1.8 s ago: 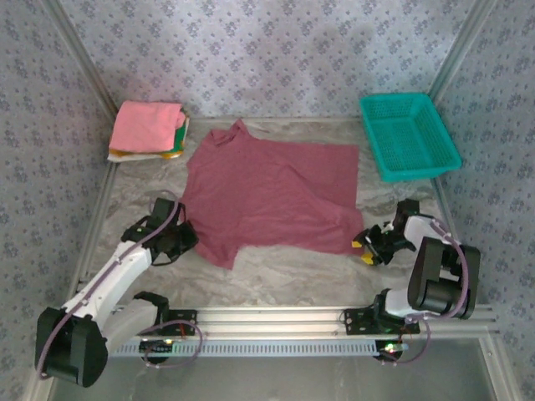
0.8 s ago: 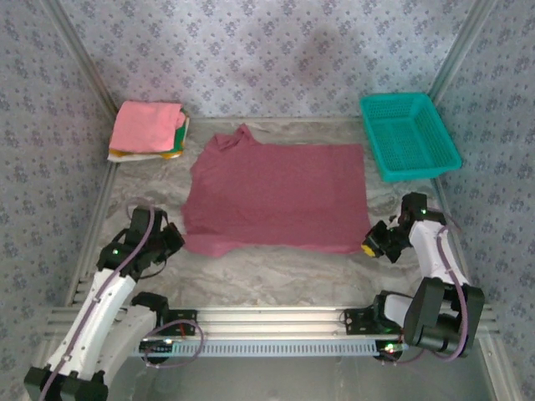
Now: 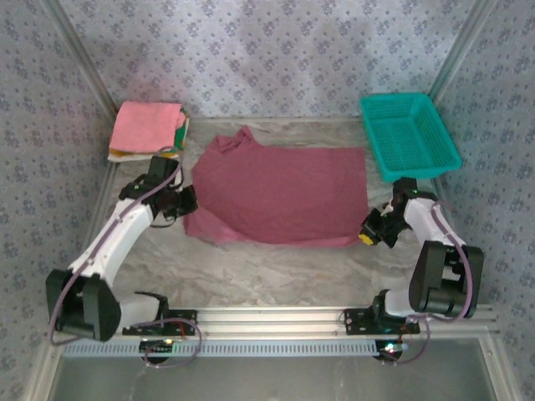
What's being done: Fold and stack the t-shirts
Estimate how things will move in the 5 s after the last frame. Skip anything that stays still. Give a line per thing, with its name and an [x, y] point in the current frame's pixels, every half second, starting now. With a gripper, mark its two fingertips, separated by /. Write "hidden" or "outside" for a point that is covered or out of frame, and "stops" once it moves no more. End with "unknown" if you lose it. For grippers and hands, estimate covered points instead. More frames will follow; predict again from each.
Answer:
robot's left gripper: [193, 206]/[193, 206] [200, 192]/[200, 192] [202, 180]/[202, 180] [203, 176]/[203, 176] [204, 170]/[204, 170] [203, 168]/[204, 168] [189, 143]/[205, 141] [203, 191]/[217, 190] [215, 205]/[231, 203] [220, 209]/[229, 206] [226, 205]/[226, 205]
robot's right gripper: [361, 238]/[362, 239] [360, 234]/[361, 235] [360, 229]/[361, 230] [360, 229]/[360, 229] [359, 222]/[360, 222] [359, 216]/[361, 219] [370, 169]/[374, 176] [343, 208]/[343, 208] [340, 212]/[341, 212] stops

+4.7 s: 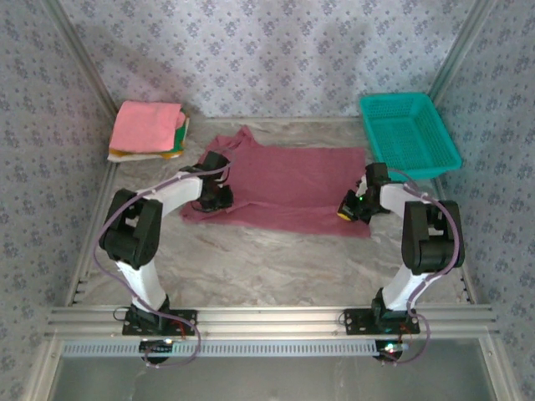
robot's left gripper: [224, 206]/[227, 205] [226, 198]/[226, 198] [239, 181]/[239, 181] [241, 166]/[254, 168] [199, 171]/[216, 168] [213, 185]/[220, 183] [220, 175]/[220, 175] [216, 175]/[229, 173] [205, 182]/[219, 179] [217, 183]/[217, 183] [221, 169]/[229, 168]

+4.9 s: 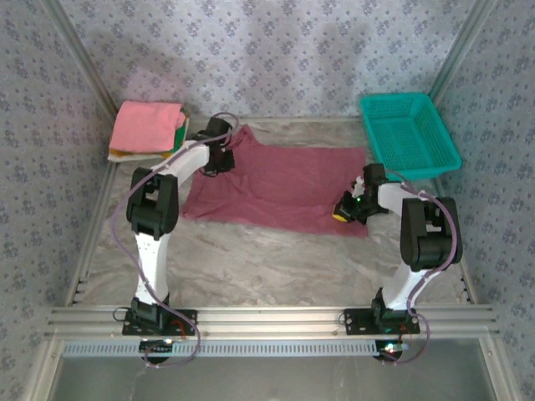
dusty rose t-shirt: [273, 185] [273, 185] [273, 185] [272, 185] [268, 187] [266, 198] [270, 208] stops
robot's left gripper: [223, 168]/[225, 168] [202, 168]/[221, 165] [179, 207]/[201, 203] [191, 210]/[195, 209] [183, 209]/[183, 209] [179, 228]/[180, 227] [160, 236]/[179, 227] [206, 213]/[206, 213] [210, 219]/[211, 219] stops
robot's right gripper: [334, 215]/[335, 215] [343, 216]/[344, 216] [354, 222]/[360, 227] [358, 217]/[367, 224] [352, 218]/[358, 222] [357, 237]/[359, 239] [360, 230]/[364, 233] [347, 230]/[348, 231] [353, 227]/[362, 233] [356, 226]/[366, 230] [361, 230]/[364, 231]

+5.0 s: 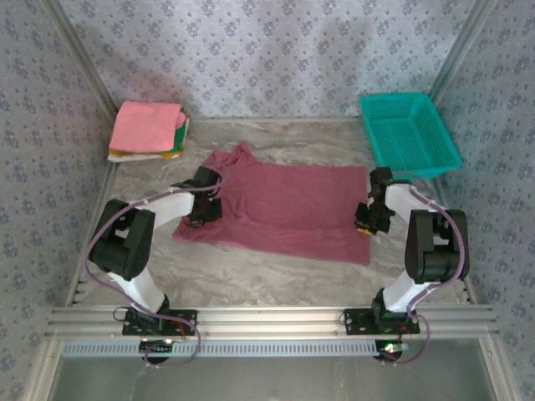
robot's left gripper: [211, 217]/[211, 217] [211, 217]/[211, 217] [211, 217]/[211, 217] [202, 236]/[202, 236] [176, 169]/[188, 164] [196, 176]/[205, 171] [198, 179]/[207, 175] [205, 175]/[205, 175] [200, 176]/[206, 173] [199, 179]/[209, 174] [208, 174]/[208, 174]
robot's right gripper: [361, 230]/[364, 231] [369, 229]/[370, 229] [359, 222]/[362, 223] [329, 215]/[331, 216] [331, 211]/[333, 212] [326, 173]/[334, 175] [320, 172]/[329, 175] [314, 173]/[324, 176] [313, 173]/[325, 177] [311, 179]/[329, 184] [311, 178]/[331, 183]

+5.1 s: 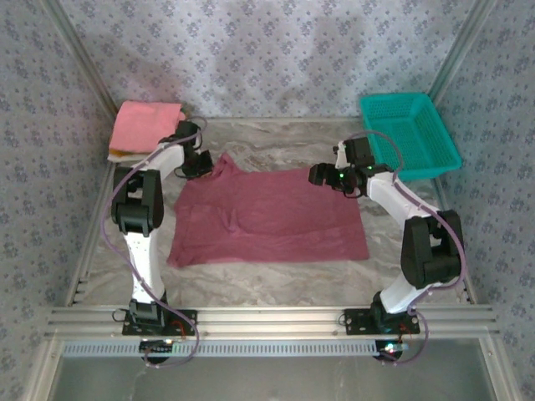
dusty rose t-shirt: [266, 215] [266, 214] [266, 213] [266, 213] [266, 213] [266, 213] [266, 212] [266, 197] [266, 200] [267, 203] [267, 206]
robot's left gripper: [208, 172]/[208, 172] [204, 164]/[205, 163] [202, 155]/[202, 155] [200, 155]/[200, 155] [199, 155]/[199, 154] [199, 154]/[199, 154] [195, 151]/[195, 151] [197, 133]/[197, 133] [192, 150]/[192, 150] [181, 160]/[181, 160] [174, 174]/[175, 174]
robot's right gripper: [311, 177]/[331, 183] [320, 174]/[341, 183] [329, 165]/[346, 175] [340, 158]/[354, 164] [338, 162]/[352, 168] [342, 163]/[347, 165] [344, 164]/[344, 164] [347, 148]/[348, 148] [348, 155]/[349, 155] [355, 156]/[355, 157] [355, 164]/[356, 165]

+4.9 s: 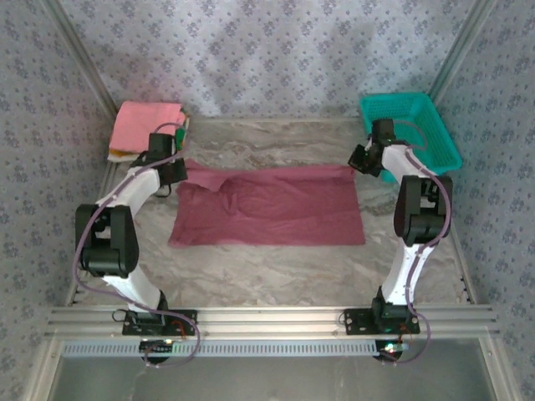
robot's left gripper: [174, 173]/[175, 173] [177, 175]/[177, 175] [178, 185]/[178, 185] [180, 188]/[180, 187] [180, 191]/[180, 191] [180, 191]/[180, 191] [181, 199]/[181, 199] [184, 198]/[184, 197] [186, 181]/[187, 180] [185, 178]/[190, 174] [184, 209]/[193, 203]
robot's right gripper: [354, 166]/[355, 166] [356, 166]/[357, 167] [357, 181]/[358, 181] [357, 184]/[358, 184] [359, 182]/[360, 182] [360, 185]/[361, 185] [361, 192]/[368, 196] [352, 178]/[359, 182] [348, 187]/[354, 191] stops

